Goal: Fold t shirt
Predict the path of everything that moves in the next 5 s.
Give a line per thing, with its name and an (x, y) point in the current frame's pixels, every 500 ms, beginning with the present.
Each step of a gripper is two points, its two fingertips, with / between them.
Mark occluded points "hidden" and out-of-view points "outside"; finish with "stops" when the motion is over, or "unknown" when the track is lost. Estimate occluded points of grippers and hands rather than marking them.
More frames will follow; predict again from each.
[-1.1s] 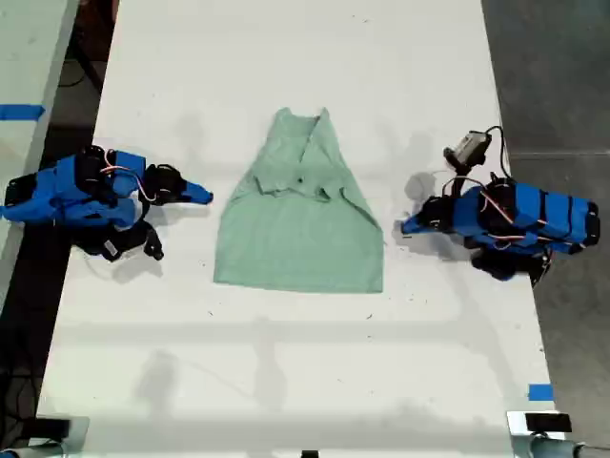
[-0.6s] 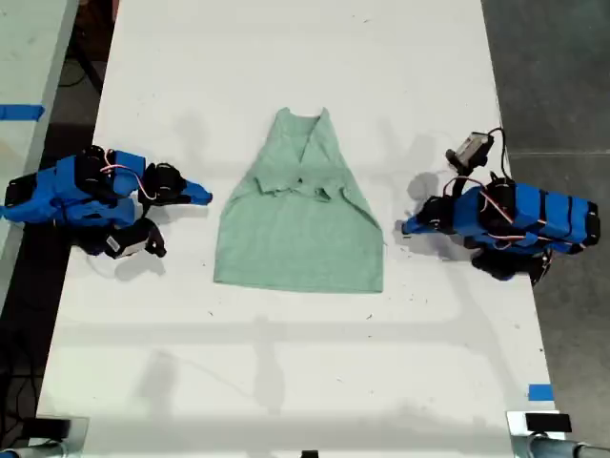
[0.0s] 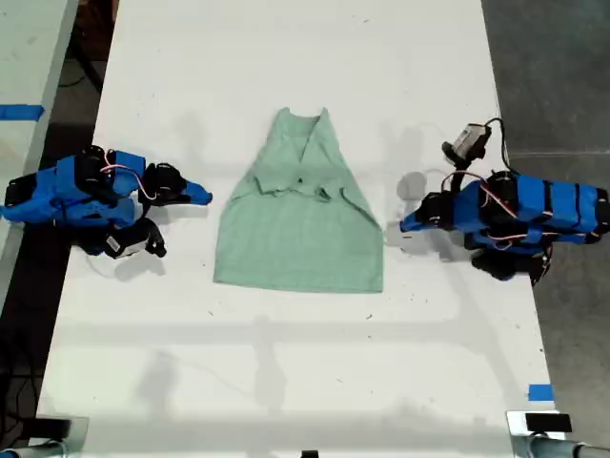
robot's right gripper: (405, 226)/(406, 226) (384, 249)/(398, 250) (397, 246)/(399, 246) (341, 239)/(342, 239) (320, 239)/(338, 238) (381, 229)/(383, 229) (399, 239)/(400, 239) stops

